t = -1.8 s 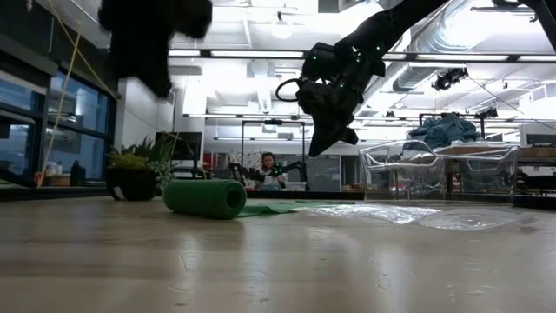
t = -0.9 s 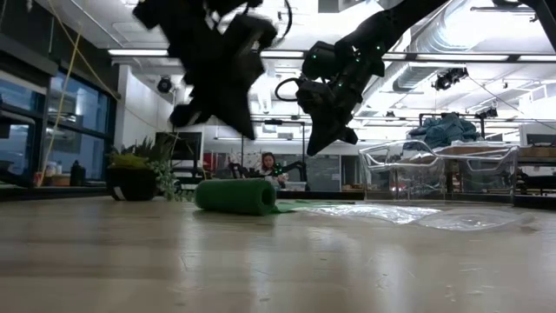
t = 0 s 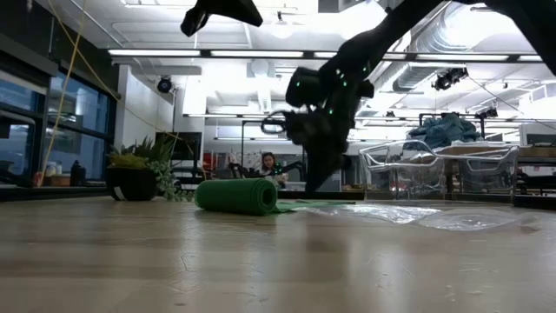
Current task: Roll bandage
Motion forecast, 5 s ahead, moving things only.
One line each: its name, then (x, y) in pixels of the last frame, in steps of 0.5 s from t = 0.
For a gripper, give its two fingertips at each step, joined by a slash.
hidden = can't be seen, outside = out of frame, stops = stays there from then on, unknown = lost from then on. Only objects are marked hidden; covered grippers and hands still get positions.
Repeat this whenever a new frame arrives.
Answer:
green bandage roll: (241, 198) (242, 198) (243, 198) (243, 198) (243, 198) (258, 197) (282, 195) (286, 195) (299, 194) (309, 194) (315, 194)
robot's left gripper: (261, 25)/(261, 25) (261, 25)/(261, 25) (249, 38)/(249, 38) (240, 51)/(240, 51) (198, 191)/(198, 191) (265, 172)/(265, 172) (296, 58)/(296, 58) (267, 161)/(267, 161) (274, 199)/(274, 199) (331, 98)/(331, 98) (312, 127)/(312, 127)
robot's right gripper: (310, 192)/(310, 192) (322, 204)/(322, 204) (321, 203)/(321, 203) (313, 174)/(313, 174) (324, 152)/(324, 152) (323, 146)/(323, 146) (327, 142)/(327, 142) (336, 95)/(336, 95) (351, 83)/(351, 83) stops

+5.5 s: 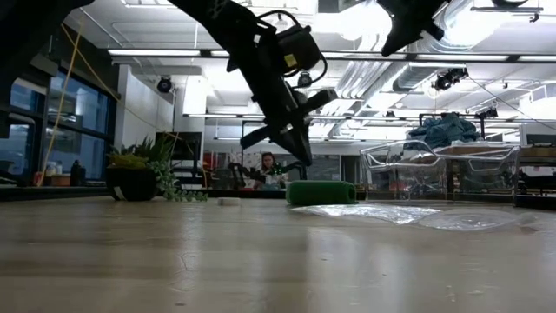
clear plastic bag: (415, 216) (415, 216) (415, 216) (415, 216) (415, 216) (415, 216) (414, 216) (412, 216) (358, 129) (309, 35) (298, 17)
robot's left gripper: (310, 163)/(310, 163) (312, 197)/(312, 197) (336, 145)/(336, 145) (311, 28)/(311, 28) (280, 19)/(281, 18) (260, 87)/(269, 77) (257, 128)/(272, 111) (259, 124)/(275, 104) (264, 27)/outside outside outside
robot's right gripper: (382, 56)/(382, 56) (390, 59)/(390, 59) (389, 59)/(389, 59) (386, 58)/(386, 58) (399, 59)/(399, 59) (512, 131)/(509, 148) (457, 197)/(465, 205) (446, 236)/(450, 233) (395, 158)/(395, 158) (342, 30)/(342, 30) (328, 15)/(328, 15)

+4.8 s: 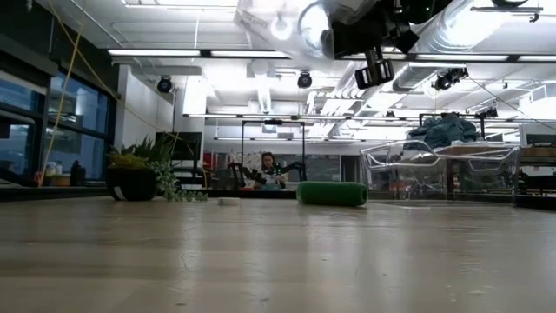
clear plastic bag: (301, 19) (294, 14) (274, 16) (254, 17) (274, 16) (294, 14) (307, 12) (309, 11) (308, 11) (304, 11) (301, 11)
robot's right gripper: (333, 22)/(333, 22) (327, 13)/(327, 13) outside outside outside outside outside outside outside outside outside

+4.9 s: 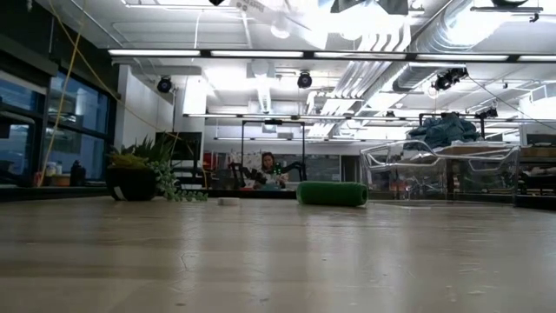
clear plastic bag: (301, 10) (301, 11) (302, 12) (302, 12) (305, 8) (304, 8) (307, 21) (316, 44) (333, 101) (310, 187) (310, 187)
robot's left gripper: outside outside outside outside outside outside (257, 12)/(264, 0) outside outside (251, 33)/(253, 22) (256, 141)/(246, 149)
robot's right gripper: outside outside outside outside outside outside outside (333, 5)/(333, 5) outside (333, 4)/(333, 4) outside

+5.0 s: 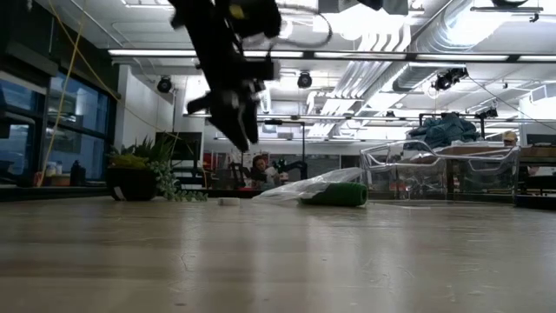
clear plastic bag: (310, 187) (310, 187) (312, 187) (310, 156) (308, 124) (298, 66) (305, 146) (336, 199) (343, 208) stops
clear plastic bin: (439, 172) (439, 172) (439, 172) (439, 172) (439, 172) (439, 172) (439, 172) (439, 172) (439, 172) (422, 171) (389, 168)
robot's left gripper: (256, 141)/(246, 149) (273, 178)/(263, 190) (281, 178)/(271, 192) (277, 182)/(276, 182) (274, 103)/(274, 103) (287, 30)/(287, 30) (316, 4)/(316, 4) (276, 47)/(276, 47) (269, 130)/(269, 130) (255, 176)/(255, 176) (252, 210)/(252, 210)
robot's right gripper: outside outside outside outside outside outside outside (395, 6)/(383, 22) (397, 83)/(404, 106) (371, 173)/(386, 190) (369, 195)/(386, 211)

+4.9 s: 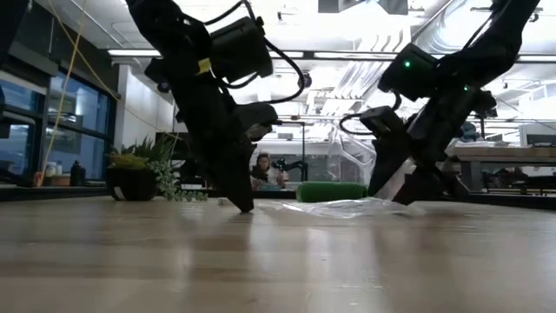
green bandage roll: (332, 194) (334, 193) (344, 193) stops
clear plastic bag: (343, 208) (346, 209) (334, 208) (331, 209) (330, 210) (328, 210) (326, 210) (324, 210) (322, 209) (320, 207) (323, 194)
clear plastic bin: (387, 168) (396, 168) (444, 173) (447, 172) (447, 172) (437, 173) (424, 173) (411, 174) stops
robot's left gripper: (249, 212)/(249, 212) (258, 207)/(258, 207) (257, 207)/(257, 207) (258, 179)/(258, 179) (259, 172)/(259, 172) (258, 172)/(258, 172) (260, 171)/(260, 171) (256, 178)/(256, 178) (240, 217)/(240, 217) (243, 216)/(243, 216) (245, 215)/(245, 215)
robot's right gripper: (372, 197)/(389, 212) (364, 187)/(381, 205) (359, 170)/(376, 193) (340, 116)/(352, 144) (449, 77)/(459, 119) (449, 193)/(467, 206) (379, 167)/(395, 174) (371, 164)/(388, 182) (352, 196)/(370, 212) (339, 182)/(352, 196) (334, 186)/(344, 197)

